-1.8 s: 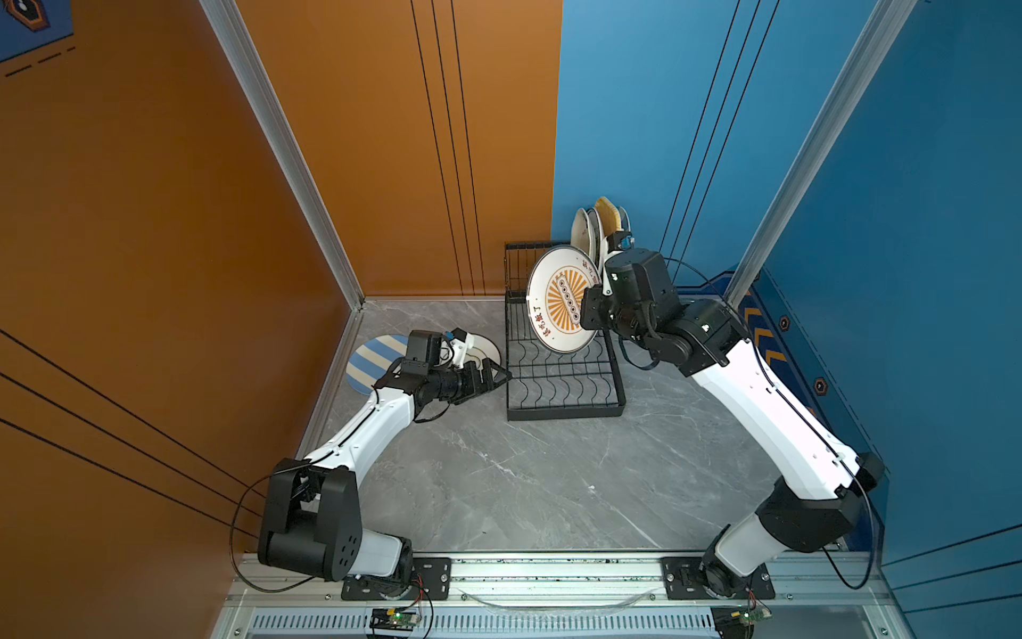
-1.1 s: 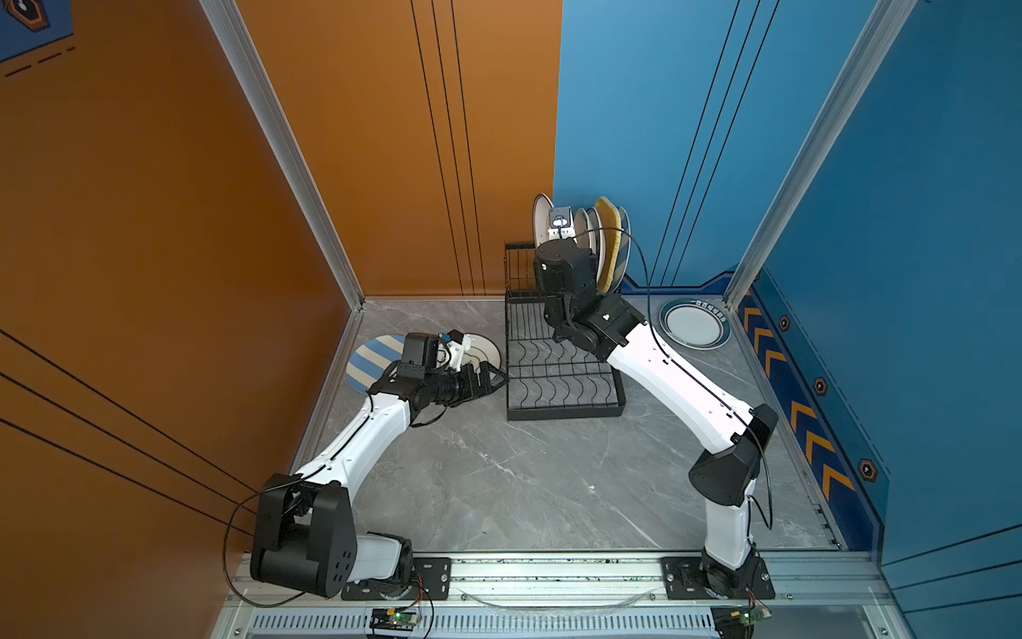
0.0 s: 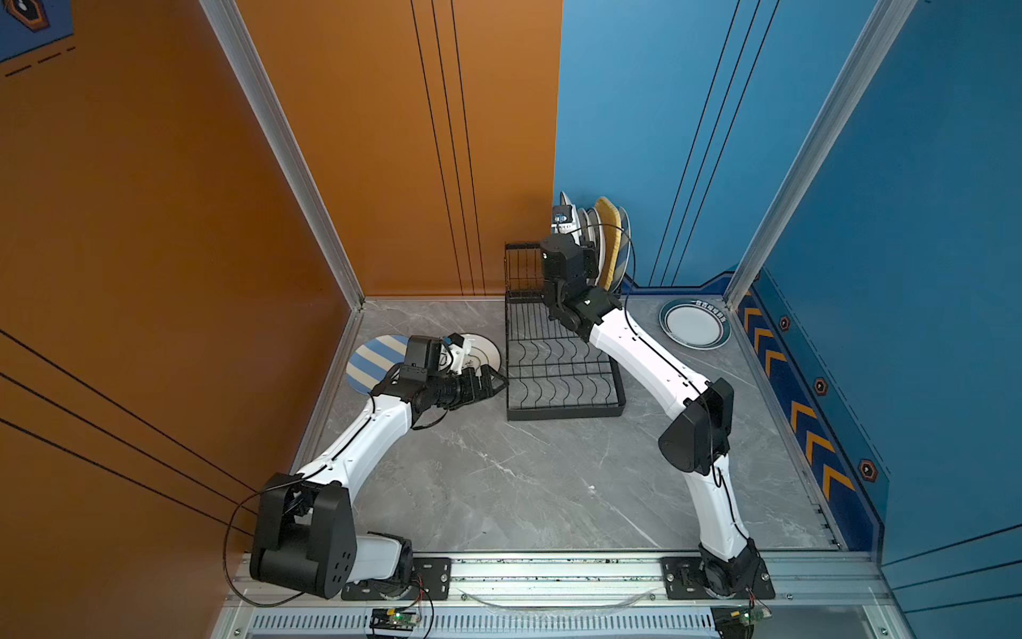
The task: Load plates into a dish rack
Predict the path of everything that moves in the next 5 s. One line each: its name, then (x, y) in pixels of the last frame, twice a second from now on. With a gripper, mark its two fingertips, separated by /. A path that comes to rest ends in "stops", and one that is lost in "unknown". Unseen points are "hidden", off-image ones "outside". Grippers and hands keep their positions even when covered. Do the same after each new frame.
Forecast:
robot's left gripper: (481, 393)/(508, 383) (482, 393)/(510, 384) (483, 394)/(511, 384) (482, 394)/(511, 384) (479, 392)/(508, 383) (460, 359)/(491, 351) (464, 334)/(489, 331) stops
robot's right gripper: (580, 237)/(583, 237) (583, 239)/(586, 239) (579, 249)/(582, 248) (574, 248)/(589, 248) (569, 247)/(591, 245) (576, 273)/(608, 273) (604, 350)/(639, 355) (627, 365)/(663, 373) stops

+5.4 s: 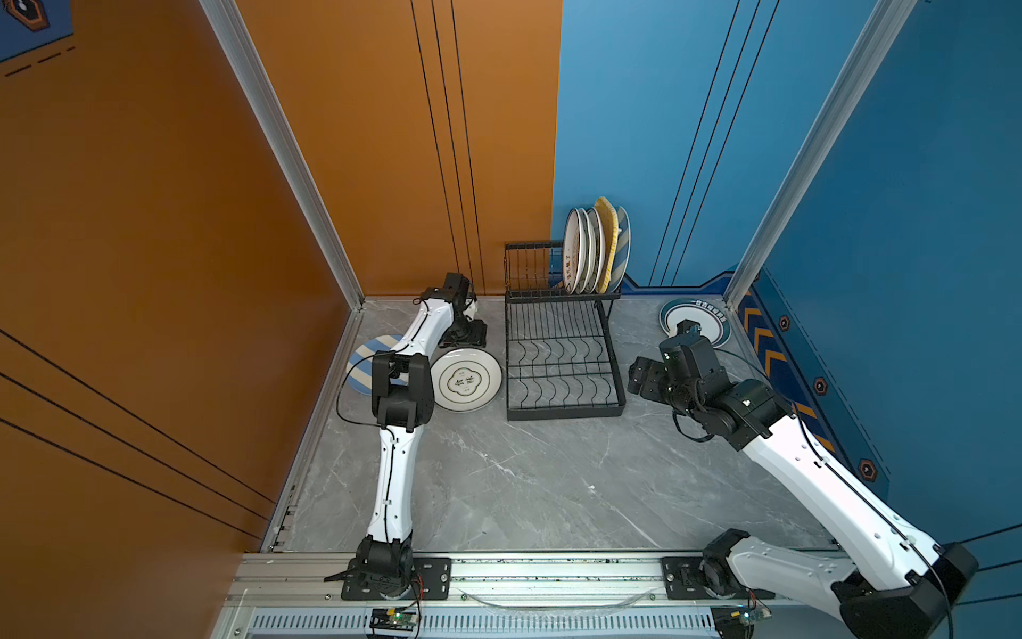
white plate with black emblem: (465, 379) (465, 390) (465, 390) (465, 391) (464, 405) (462, 444) (462, 462) (467, 462) (492, 464) (513, 468) (516, 468)
robot's left gripper: (464, 345)/(486, 345) (468, 370)/(488, 372) (466, 336)/(490, 339) (470, 348)/(491, 350) (467, 366)/(487, 369) (465, 410)/(486, 412) (430, 421)/(465, 409) (421, 450)/(456, 432) (458, 458)/(492, 446) (470, 469)/(500, 460) (475, 477)/(495, 468)

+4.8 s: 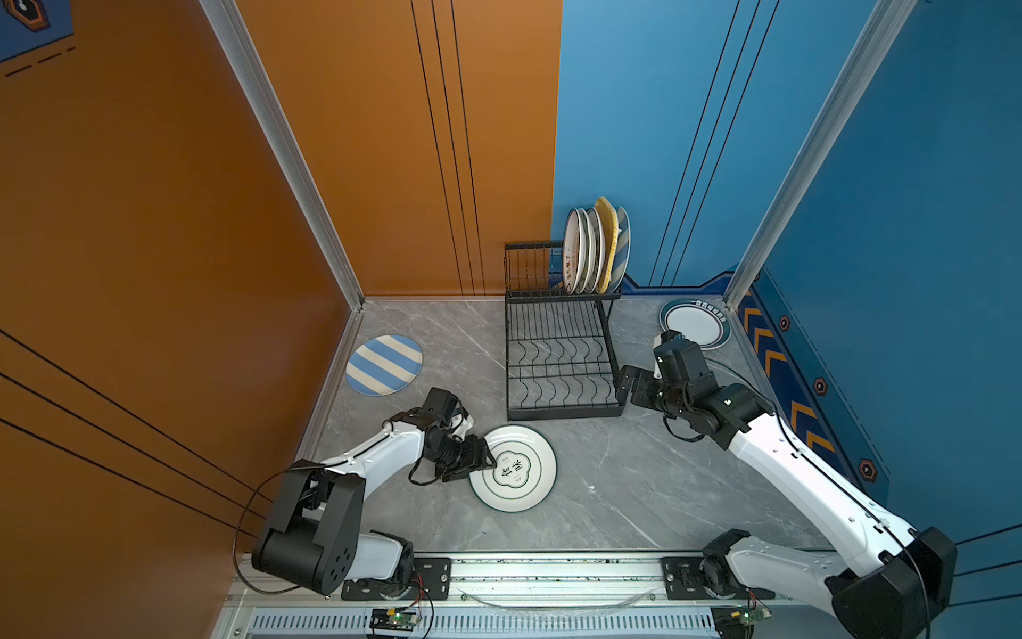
white plate with black emblem: (513, 468) (522, 468) (533, 473) (543, 465) (558, 433) (559, 414) (557, 409) (559, 401) (573, 334) (554, 269) (547, 239)
robot's left gripper: (472, 474)/(496, 466) (483, 477)/(493, 472) (495, 476)/(499, 475) (505, 467)/(507, 466) (520, 432)/(522, 431) (519, 416)/(521, 416) (519, 413)/(520, 412) (493, 409)/(512, 397) (472, 410)/(500, 396) stops
robot's right gripper: (615, 380)/(655, 390) (617, 378)/(656, 389) (616, 380)/(654, 391) (602, 392)/(636, 401) (580, 402)/(604, 412) (577, 405)/(588, 412) (575, 407)/(577, 409) (579, 398)/(581, 398) (592, 334)/(596, 334) (571, 274)/(575, 274) (564, 244)/(568, 244)

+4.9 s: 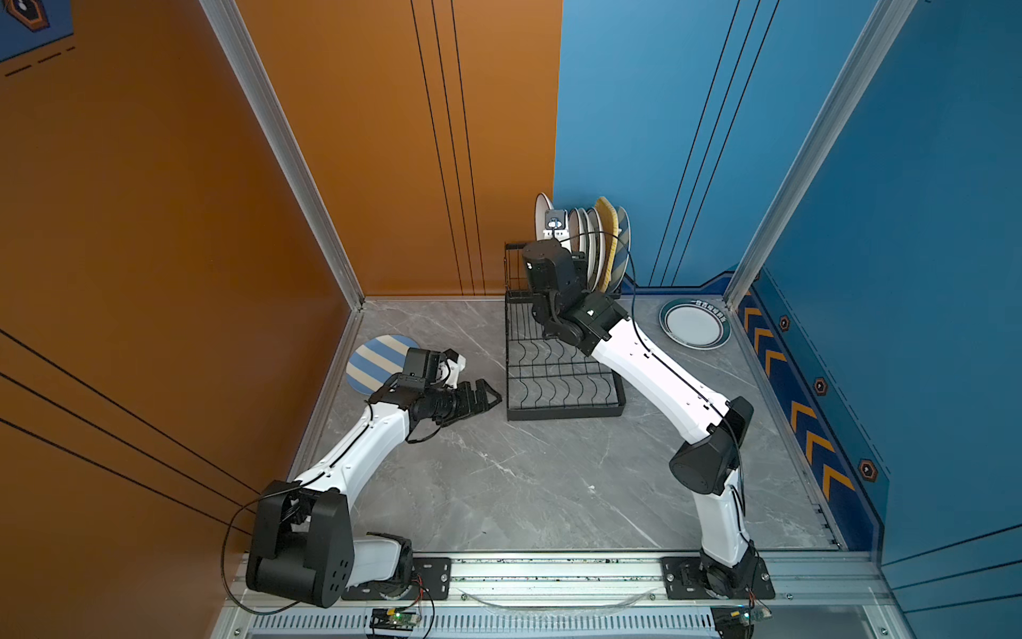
white plate with black emblem: (546, 240) (553, 238) (559, 241) (559, 246) stops
robot's right gripper: (562, 247)/(566, 247) (568, 246)/(571, 246) (574, 244)/(577, 245) (572, 251)/(576, 251) (567, 251)/(579, 252) (556, 250)/(578, 250) (581, 263)/(612, 265) (645, 334)/(675, 344) (689, 356)/(710, 376) (689, 353)/(701, 376) (694, 339)/(701, 360)

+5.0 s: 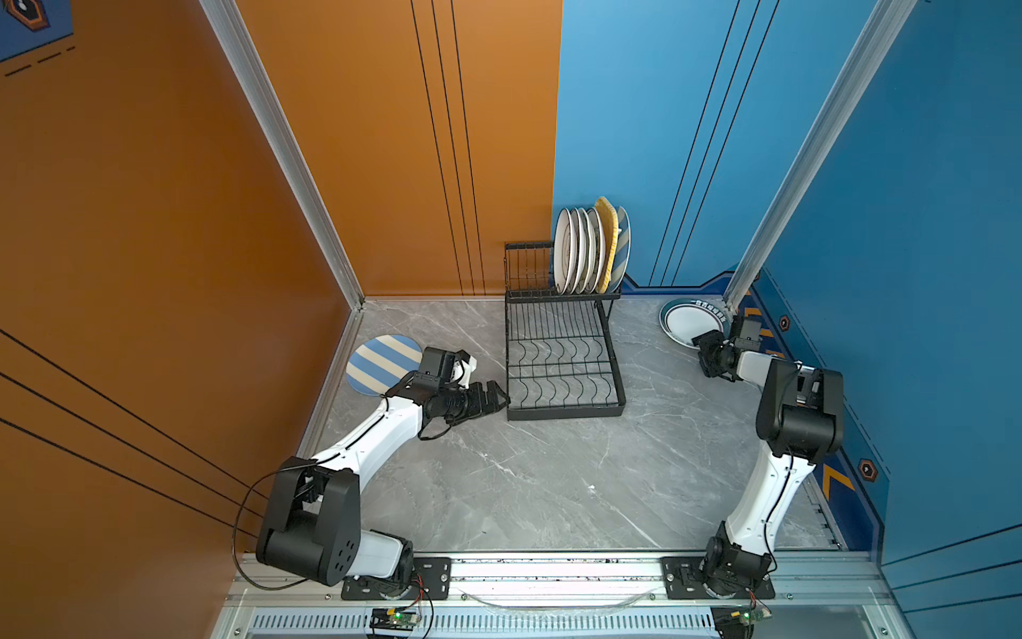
green-rimmed plate: (695, 324) (695, 324) (695, 324) (691, 320) (688, 321) (689, 325) (686, 332) (667, 348) (619, 374) (574, 385) (561, 381)
robot's left gripper: (479, 411)/(509, 401) (481, 409)/(512, 399) (481, 408)/(512, 398) (481, 408)/(512, 398) (481, 408)/(512, 398) (481, 409)/(512, 398) (486, 406)/(516, 396) (499, 402)/(527, 394) (518, 392)/(542, 386) (528, 385)/(544, 379) (531, 383)/(535, 381)
robot's right gripper: (694, 339)/(701, 360) (698, 338)/(702, 354) (698, 339)/(700, 350) (698, 342)/(699, 347) (699, 340)/(700, 342) (701, 348)/(701, 349) (701, 354)/(702, 355) (691, 376)/(691, 378) (645, 398)/(646, 399) (606, 401)/(607, 402) (590, 394)/(591, 395)

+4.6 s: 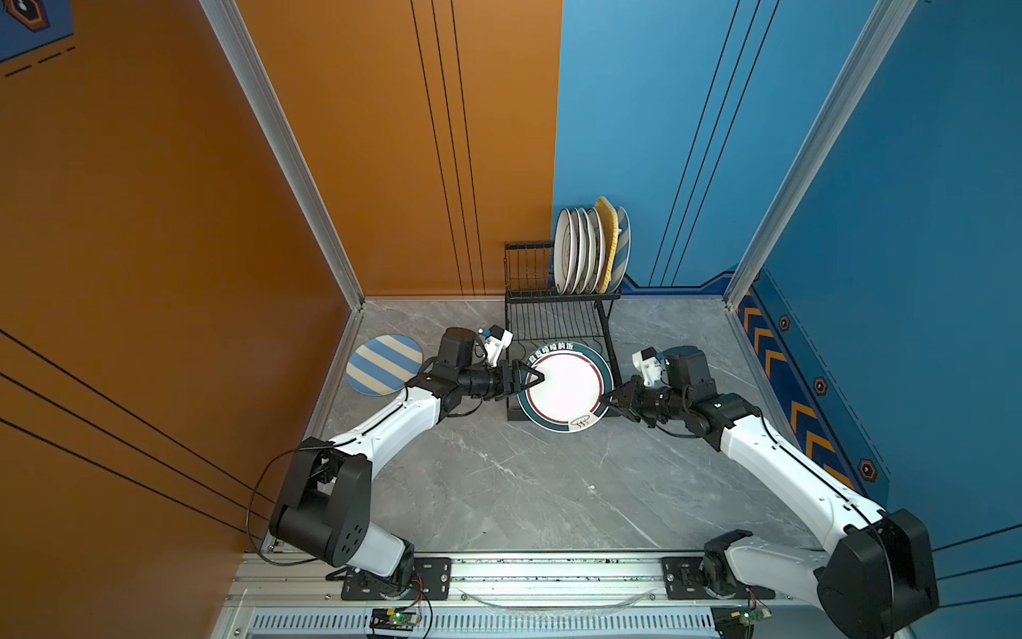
green-rimmed plate: (565, 387) (560, 380) (556, 374) (558, 360) (559, 347) (558, 318) (541, 268) (541, 244) (545, 242) stops
robot's left gripper: (529, 384)/(544, 378) (531, 379)/(533, 378) (533, 375)/(534, 374) (529, 373)/(531, 371) (501, 377)/(515, 364) (478, 382)/(503, 369) (473, 389)/(500, 377) stops
robot's right gripper: (601, 399)/(602, 400) (589, 393)/(591, 395) (575, 374)/(581, 380) (570, 364)/(572, 366) (578, 350)/(580, 351) (584, 311)/(587, 312) (559, 262)/(564, 262) (554, 239)/(558, 239) (552, 237)/(555, 237) (554, 239)/(558, 239) (560, 240)/(563, 240)

